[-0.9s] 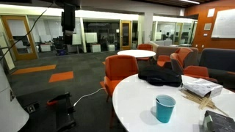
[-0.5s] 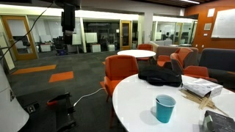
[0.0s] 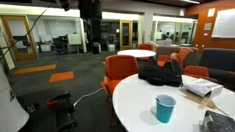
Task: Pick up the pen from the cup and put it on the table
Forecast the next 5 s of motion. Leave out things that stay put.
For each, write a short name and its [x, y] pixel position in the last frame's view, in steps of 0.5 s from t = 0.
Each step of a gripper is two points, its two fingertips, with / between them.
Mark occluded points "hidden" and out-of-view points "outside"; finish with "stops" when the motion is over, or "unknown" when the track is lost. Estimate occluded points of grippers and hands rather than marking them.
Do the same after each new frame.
blue pen: [162, 107] [162, 107] [162, 107] [162, 107] [162, 107] [162, 106] [162, 105] [164, 103] [166, 101] [160, 89] [151, 79]
gripper: [97, 54]/[92, 51] [140, 66]/[130, 62] [169, 86]/[156, 79] [170, 95]/[162, 89] [168, 101]/[162, 95] [164, 105]/[159, 100] [161, 108]/[157, 102] [161, 107]/[161, 107] [163, 101]/[163, 100] [160, 83]/[160, 82] [142, 72]/[142, 72]

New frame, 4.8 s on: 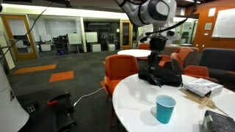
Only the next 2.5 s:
blue pen: [153, 78] [148, 81] [143, 84] [139, 89] [138, 93] [137, 92]
gripper: [150, 74]/[150, 74] [137, 74]/[137, 74] [136, 82]/[136, 82] [138, 85]/[137, 85] [137, 78]/[132, 79] [133, 67]/[127, 66]

